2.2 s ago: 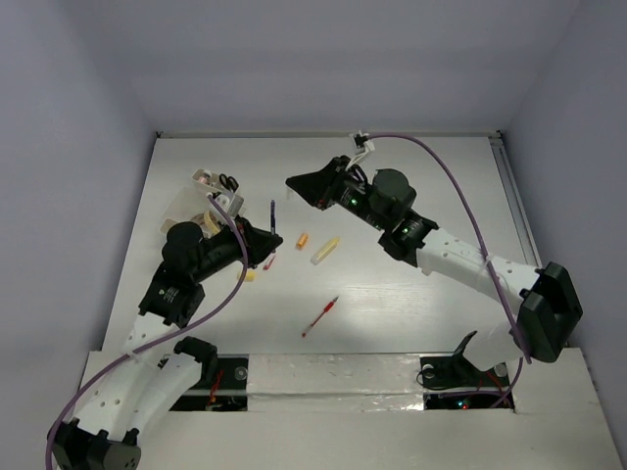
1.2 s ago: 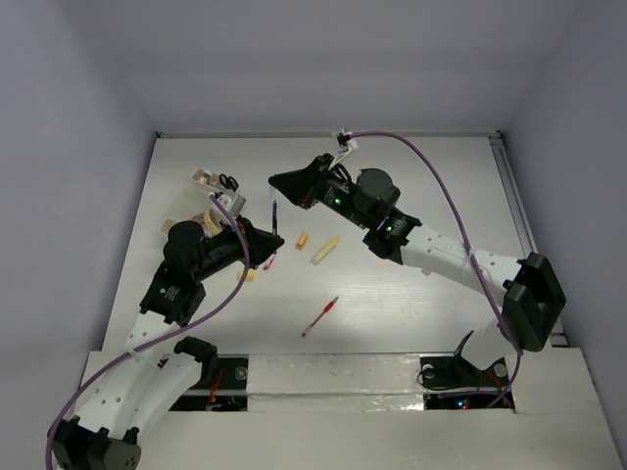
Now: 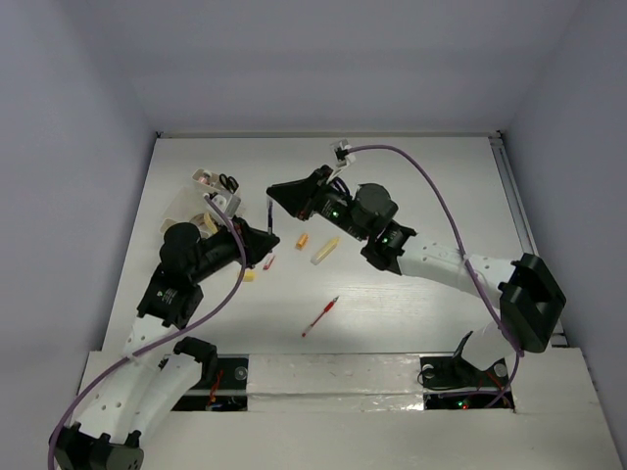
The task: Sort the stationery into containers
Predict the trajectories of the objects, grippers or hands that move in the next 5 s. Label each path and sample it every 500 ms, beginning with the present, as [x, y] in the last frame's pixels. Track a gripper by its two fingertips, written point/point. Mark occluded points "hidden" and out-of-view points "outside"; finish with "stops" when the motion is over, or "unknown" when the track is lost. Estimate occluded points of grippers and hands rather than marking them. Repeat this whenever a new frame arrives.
blue pen: [270, 225] [271, 240] [270, 254] [268, 252] [265, 227] [269, 222] [274, 223] [275, 223] [274, 226] [268, 233] [255, 225]
clear pen cap: [268, 201] [271, 214] [271, 228] [269, 225] [266, 201] [270, 194] [276, 196] [277, 196] [276, 200] [271, 209] [257, 200]
robot's left gripper: [275, 235]/[277, 236] [275, 249]/[277, 249] [275, 265]/[276, 266] [273, 267]/[275, 268] [268, 236]/[270, 237] [275, 235]/[276, 236] [279, 236]/[281, 238] [280, 237]/[281, 238] [278, 237]/[279, 239] [274, 248]/[276, 249] [255, 235]/[280, 252]
robot's right gripper: [267, 190]/[269, 188] [269, 207]/[272, 205] [268, 227]/[271, 226] [268, 236]/[270, 235] [284, 276]/[291, 271] [294, 225]/[304, 211] [272, 212]/[279, 198] [267, 198]/[270, 191] [266, 198]/[267, 197] [264, 209]/[265, 208] [252, 187]/[253, 187]

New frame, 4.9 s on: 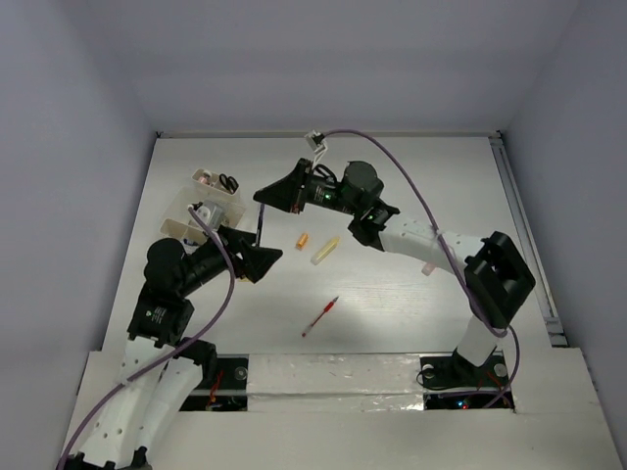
blue pen: [260, 226] [234, 222] [208, 218] [198, 217] [199, 221] [196, 229] hidden hidden hidden hidden hidden
clear pen cap: [263, 201] [235, 199] [207, 197] [194, 198] hidden hidden hidden hidden hidden hidden hidden
red pen: [320, 315] [320, 315] [320, 315] [320, 315] [320, 315] [320, 315] [320, 315] [320, 315] [320, 314] [323, 310] [314, 292]
robot's left gripper: [259, 235]/[280, 249] [214, 230]/[249, 243] [195, 216]/[233, 225] [193, 208]/[232, 219] [196, 209]/[234, 220] [199, 211]/[236, 223] [212, 218]/[247, 235] [238, 234]/[267, 249] [241, 235]/[269, 253] [241, 236]/[270, 253] [257, 239]/[282, 254]
robot's right gripper: [254, 193]/[255, 192] [234, 174]/[235, 174] [194, 170]/[196, 169] [183, 191]/[186, 189] [182, 197]/[184, 195] [180, 209]/[188, 200] [261, 239]/[261, 239] [316, 309]/[333, 303] [313, 307]/[329, 303] [322, 300]/[322, 300] [307, 262]/[307, 262]

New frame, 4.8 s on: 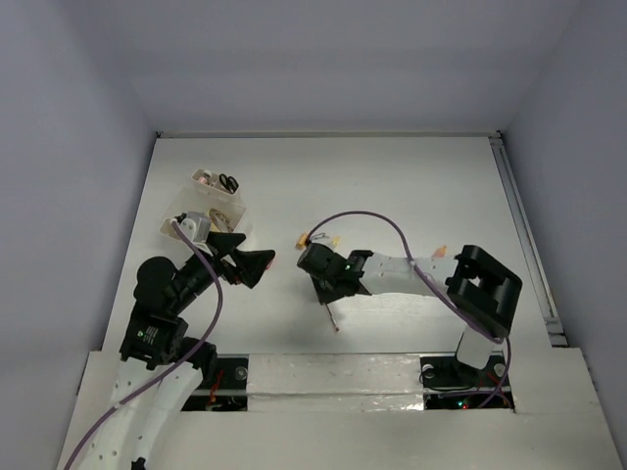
red pen: [327, 307] [294, 269] [261, 231] [254, 225] [248, 228] [237, 221] [229, 215] [227, 213] [227, 213] [229, 216] [231, 217]
robot's left gripper: [246, 235]/[274, 250] [264, 243]/[286, 257] [260, 241]/[276, 247] [260, 240]/[267, 243] [261, 243]/[263, 244] [252, 237]/[254, 238] [243, 225]/[245, 226] [243, 225]/[245, 225] [243, 225]/[245, 225] [245, 227]/[247, 228] [246, 229]/[248, 229]
robot's right gripper: [323, 294]/[323, 294] [273, 209]/[273, 209] [251, 211]/[251, 211] [251, 216]/[251, 216] [248, 221]/[249, 220] [287, 217]/[290, 211] [271, 250]/[275, 235] [262, 267]/[264, 250] [267, 269]/[269, 253] [268, 267]/[268, 264] [266, 276]/[270, 262]

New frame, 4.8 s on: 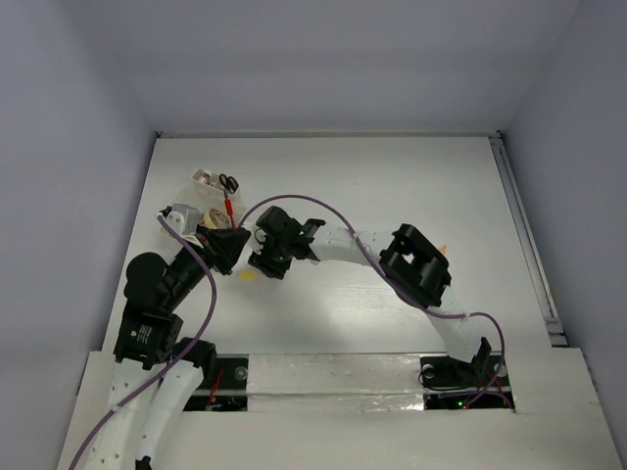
red pen: [231, 217] [231, 217] [231, 217] [231, 218] [231, 218] [241, 225] [252, 230] stops
red pen cap: hidden hidden hidden hidden hidden [296, 219] [273, 176] [253, 190] [246, 198] stops
robot's left gripper: [246, 229]/[248, 229] [246, 229]/[248, 229] [246, 229]/[248, 229] [246, 229]/[248, 230] [246, 229]/[248, 230] [256, 239]/[258, 240] [266, 244]/[267, 245] stops
robot's right gripper: [268, 276]/[272, 263] [263, 272]/[266, 259] [266, 266]/[266, 264] [268, 269]/[272, 259] [273, 266]/[273, 266] [290, 203]/[290, 203] [275, 162]/[275, 162] [253, 182]/[253, 182] [246, 188]/[246, 188] [245, 185]/[245, 185] [246, 182]/[246, 182]

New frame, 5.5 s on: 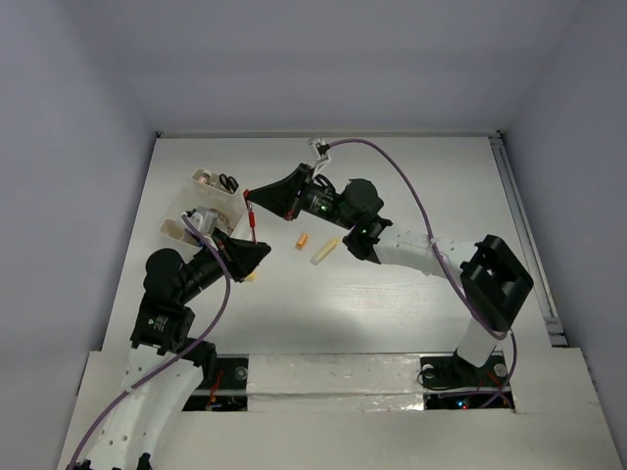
red pen cap: [247, 201] [249, 193] [249, 193] [246, 193] [242, 194] [242, 196] [243, 197] [243, 199] [247, 205] [258, 205] [267, 209]
robot's right gripper: [248, 192]/[248, 192] [250, 184]/[250, 184] [250, 183]/[250, 183] [245, 190]/[245, 190] [244, 183]/[244, 183] [244, 181]/[244, 181] [242, 184]/[242, 184] [244, 188]/[244, 188] [249, 197]/[249, 197] [259, 201]/[259, 201] [270, 209]/[270, 209]

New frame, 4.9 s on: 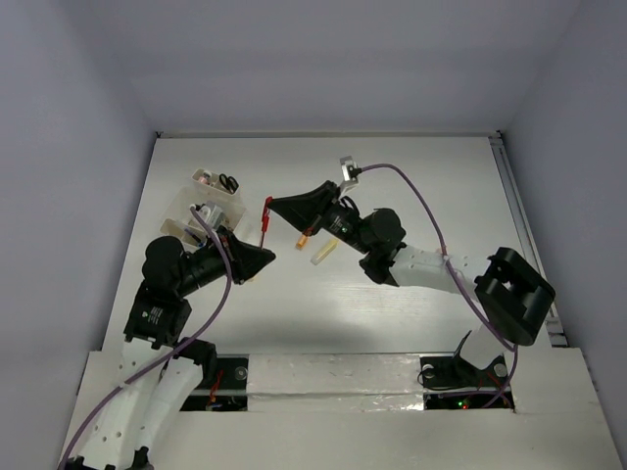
red pen: [263, 235] [265, 235] [263, 251] [241, 235] [222, 223] [208, 223] [195, 223] [196, 225] hidden [193, 226] [193, 226]
red pen cap: [266, 209] [269, 209] [262, 223] [235, 207] [213, 197] [197, 200] [180, 202] hidden hidden [177, 213] [177, 213]
robot's left gripper: [272, 250]/[273, 251] [275, 250]/[277, 251] [274, 252]/[276, 253] [235, 238]/[264, 254] [199, 216]/[236, 236] [209, 203]/[246, 220] [209, 199]/[246, 216] [206, 198]/[243, 212] [205, 200]/[242, 211] [209, 204]/[245, 216] [239, 232]/[269, 247]
robot's right gripper: [268, 207]/[268, 207] [271, 209]/[271, 209] [268, 209]/[268, 209] [230, 200]/[230, 200] [196, 178]/[196, 178] [179, 182]/[179, 182] [176, 197]/[176, 197] [186, 212]/[186, 212] [187, 220]/[194, 209] [247, 221]/[247, 221] [317, 234]/[343, 229]

